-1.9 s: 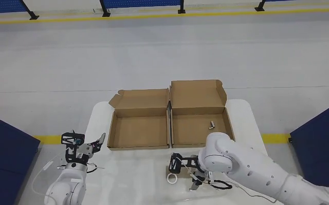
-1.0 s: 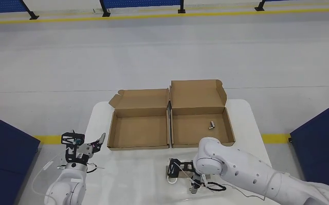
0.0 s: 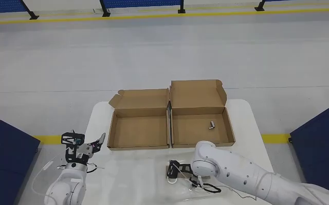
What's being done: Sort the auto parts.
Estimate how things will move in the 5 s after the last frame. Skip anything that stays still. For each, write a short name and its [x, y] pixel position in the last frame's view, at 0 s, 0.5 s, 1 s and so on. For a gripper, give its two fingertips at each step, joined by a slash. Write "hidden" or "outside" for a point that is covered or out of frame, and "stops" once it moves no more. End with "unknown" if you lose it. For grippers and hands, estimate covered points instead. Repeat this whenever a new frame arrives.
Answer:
small silver metal nut: hidden hidden hidden hidden [195, 172] [194, 171] [196, 167] [205, 162] [217, 158] [229, 155] [236, 153]
robot's right gripper: [192, 190]/[195, 170] [192, 184]/[194, 173] [193, 178]/[193, 177] [196, 177]/[196, 177] [195, 173]/[195, 173] [196, 173]/[196, 172] [199, 164]/[199, 164] [200, 164]/[200, 164] [226, 151]/[225, 151] [231, 155]/[230, 156] [243, 150]/[242, 150]

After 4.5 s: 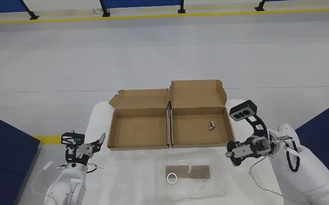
small silver metal nut: [228, 155] [236, 154] [238, 143] [243, 129] [234, 131] [239, 130] [258, 123] [258, 127] [246, 133] [258, 128] [257, 128]
robot's right gripper: [232, 155]/[231, 155] [243, 151]/[242, 151] [241, 147]/[240, 147] [245, 127]/[244, 128] [234, 131]/[234, 132] [242, 130]/[241, 131] [262, 123]/[261, 124] [263, 126]/[262, 127] [242, 137]/[241, 138] [260, 128]/[259, 129] [258, 127]/[258, 128]

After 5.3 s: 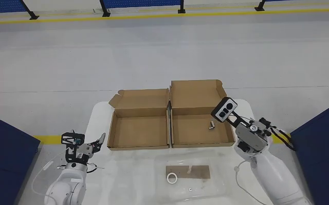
small silver metal nut: [253, 128] [228, 134] [222, 129] [221, 123] [219, 123] [214, 118] [213, 117] hidden hidden hidden hidden
robot's right gripper: [256, 128]/[256, 129] [231, 134]/[230, 135] [220, 133]/[220, 133] [223, 124]/[223, 125] [222, 124]/[222, 125] [214, 117]/[214, 117] [213, 118]/[213, 118] [209, 115]/[209, 116] [210, 116]/[211, 116] [208, 121]/[209, 121] [206, 124]/[207, 124]

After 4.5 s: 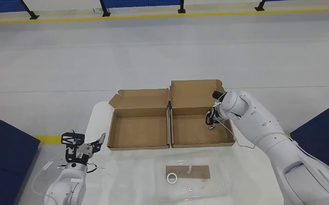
robot's right gripper: [208, 121]/[209, 121] [206, 124]/[207, 124] [205, 129]/[206, 129] [206, 130]/[207, 130] [202, 129]/[210, 132] [191, 120]/[214, 129] [187, 117]/[210, 126] [186, 129]/[210, 131] [184, 140]/[208, 134] [183, 155]/[207, 142] [183, 176]/[203, 155]

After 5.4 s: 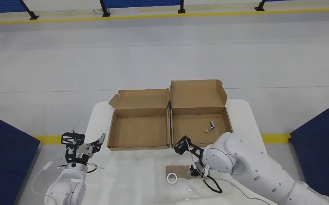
small silver metal nut: [190, 190] hidden hidden hidden hidden hidden hidden hidden hidden hidden [190, 179]
robot's right gripper: [186, 179]/[206, 155] [188, 189]/[205, 163] [189, 191]/[204, 163] [190, 196]/[203, 166] [190, 197]/[202, 167] [191, 194]/[197, 176] [190, 194]/[194, 182] [190, 192]/[192, 186] [191, 190]/[191, 190] [190, 182]/[190, 182] [189, 180]/[189, 180]

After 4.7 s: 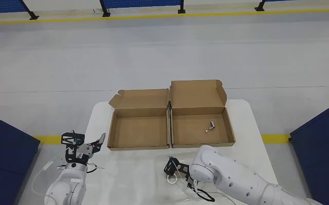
small silver metal nut: hidden [190, 179] [195, 182] [199, 183] [203, 184] [211, 184] [225, 183] [266, 168] [273, 157] [259, 138] [255, 135]
robot's right gripper: [190, 182]/[190, 182] [192, 180]/[192, 179] [196, 182]/[196, 181] [200, 183]/[200, 182] [202, 181]/[202, 181] [215, 187]/[215, 187] [223, 185]/[222, 186] [273, 168]/[272, 169] [276, 157]/[275, 158] [262, 138]/[261, 139] [258, 135]/[257, 136]

